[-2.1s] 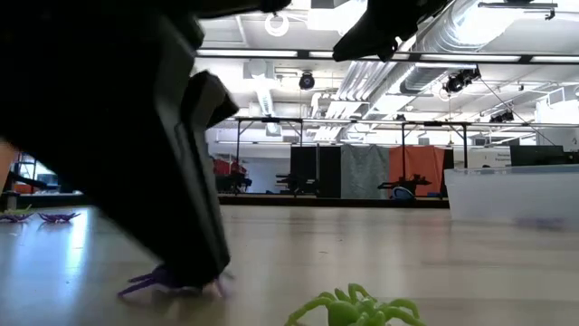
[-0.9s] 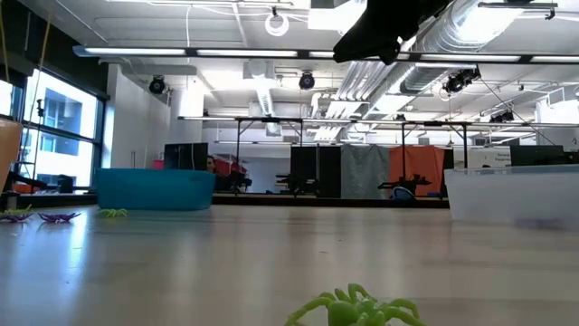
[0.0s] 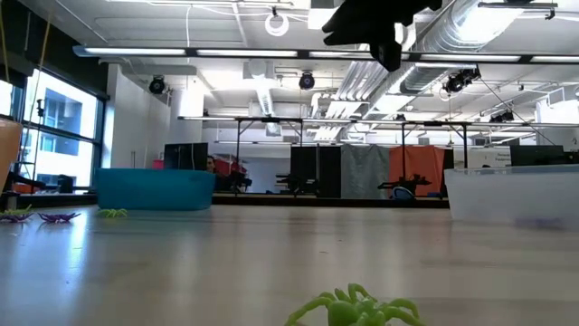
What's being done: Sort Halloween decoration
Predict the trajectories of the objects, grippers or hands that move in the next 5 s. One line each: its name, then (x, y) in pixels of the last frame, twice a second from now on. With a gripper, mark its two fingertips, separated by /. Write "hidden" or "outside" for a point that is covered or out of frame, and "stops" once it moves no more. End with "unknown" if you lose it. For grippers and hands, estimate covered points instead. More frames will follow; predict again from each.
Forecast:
purple toy spider: hidden hidden hidden hidden hidden hidden hidden hidden (412, 47) (551, 205) (546, 220)
robot's left gripper: outside outside outside outside outside outside outside outside outside (252, 17)/(258, 16) (251, 19)/(258, 19)
robot's right gripper: (323, 32)/(325, 42) (319, 12)/(320, 22) outside outside outside outside outside outside (401, 59)/(401, 59) (546, 173)/(546, 174) (520, 168)/(526, 171)

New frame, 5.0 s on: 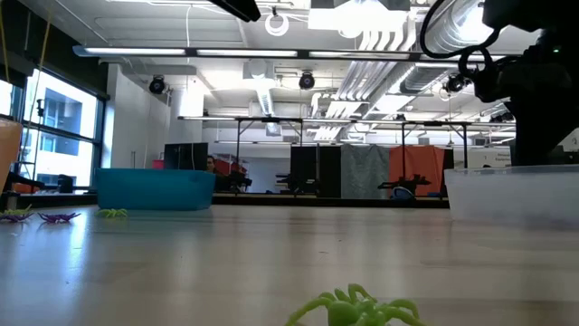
robot's left gripper: (251, 19)/(258, 19) (251, 20)/(257, 18) (251, 21)/(258, 18) (251, 21)/(258, 18) (249, 20)/(252, 14) (244, 11)/(247, 4) stops
robot's right gripper: (520, 168)/(526, 171) (528, 141)/(537, 154) outside outside outside outside outside outside outside outside outside

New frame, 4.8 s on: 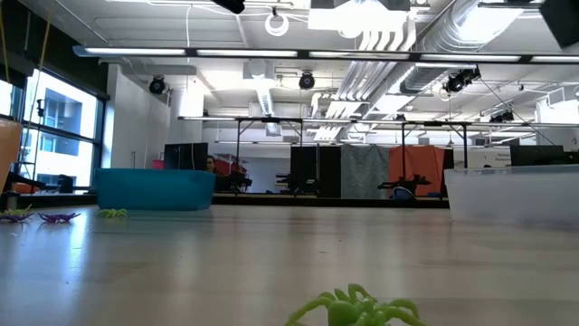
purple toy spider: hidden hidden (569, 166) (563, 217) stops
robot's left gripper: (242, 10)/(243, 1) (241, 10)/(243, 1) (241, 11)/(242, 2) (242, 12)/(243, 3) (241, 13)/(242, 5) (240, 17)/(241, 10) (231, 22)/(231, 15) (230, 21)/(230, 14) (230, 21)/(231, 14) (231, 20)/(232, 13) (263, 6)/outside
robot's right gripper: outside (568, 89)/(568, 89) (564, 163)/(565, 163) (556, 170)/(561, 170) (520, 87)/(523, 91) outside outside outside outside outside (494, 52)/(494, 52)

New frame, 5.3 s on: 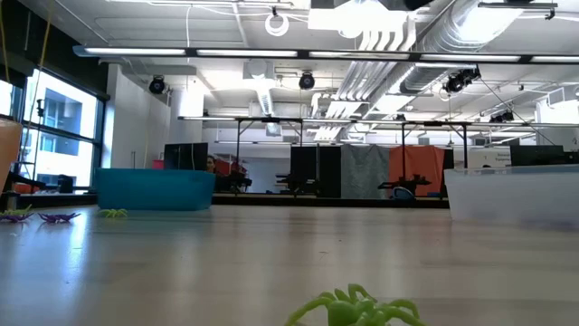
green toy spider: hidden hidden hidden hidden (345, 4) (347, 2) hidden (349, 5) (281, 41) (225, 93) (191, 138)
robot's left gripper: outside outside outside outside outside (335, 1)/outside (337, 4)/outside (340, 2)/(340, 2) (286, 44)/(286, 44) (186, 129)/(186, 129) (169, 154)/(170, 155)
robot's right gripper: (408, 9)/(408, 9) (361, 11)/(361, 11) (343, 11)/(343, 11) (341, 7)/(341, 7) (353, 20)/(353, 20) (353, 10)/(353, 10) (353, 9)/(353, 9) (355, 10)/(355, 11) (385, 28)/(388, 36) (481, 88)/(480, 88) (481, 87)/(480, 88)

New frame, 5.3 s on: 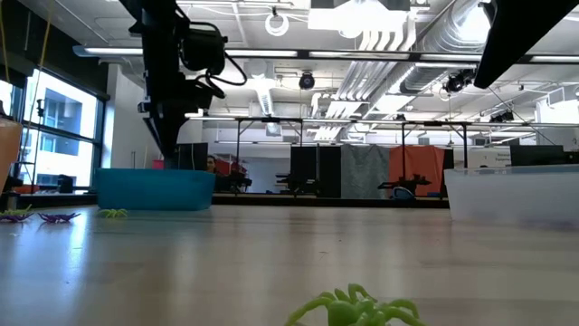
green toy spider: (113, 213) (113, 213) (113, 213) (113, 213) (113, 213) (113, 213) (114, 205) (117, 191) (124, 177) (150, 162) hidden
robot's left gripper: (168, 154)/(171, 155) (166, 126)/(166, 121) (118, 147)/(117, 147) (112, 175)/(113, 178) (105, 202)/(109, 205) (122, 213)/(125, 217) (115, 226)/(117, 227) (119, 212)/(119, 212) (141, 165)/(141, 165) (164, 150)/(164, 150) (164, 150)/(170, 152)
robot's right gripper: (482, 88)/(482, 89) (515, 91)/(511, 93) (553, 89)/(534, 92) (547, 81)/(529, 88) (541, 72)/(523, 84) (539, 69)/(521, 81) (539, 67)/(521, 81) (538, 66)/(520, 80) stops

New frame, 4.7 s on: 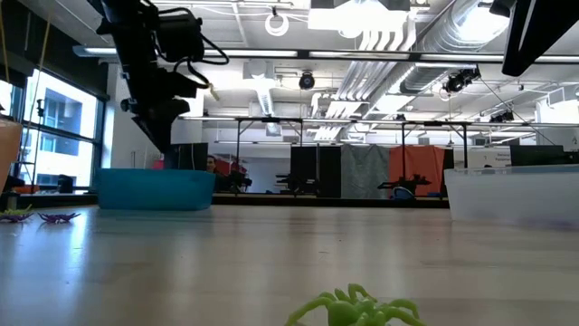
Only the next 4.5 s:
green toy spider: (16, 212) (16, 212) (16, 212) (16, 212) (15, 212) (14, 211) (13, 211) (76, 177) (138, 143) (155, 155)
robot's left gripper: (166, 150)/(168, 151) (154, 147)/(160, 147) (49, 134)/(56, 129) (20, 167)/(23, 165) (4, 189)/(6, 197) (12, 215)/(12, 227) (11, 222)/(12, 224) (46, 172)/(46, 172) (151, 131)/(151, 131) (157, 160)/(159, 161)
robot's right gripper: (535, 59)/(517, 76) (536, 63)/(518, 78) (535, 60)/(517, 77) (535, 59)/(517, 76) (535, 59)/(517, 76) (535, 59)/(517, 76) (535, 58)/(516, 75) (533, 50)/(514, 70) (530, 46)/(512, 68) (530, 46)/(512, 67)

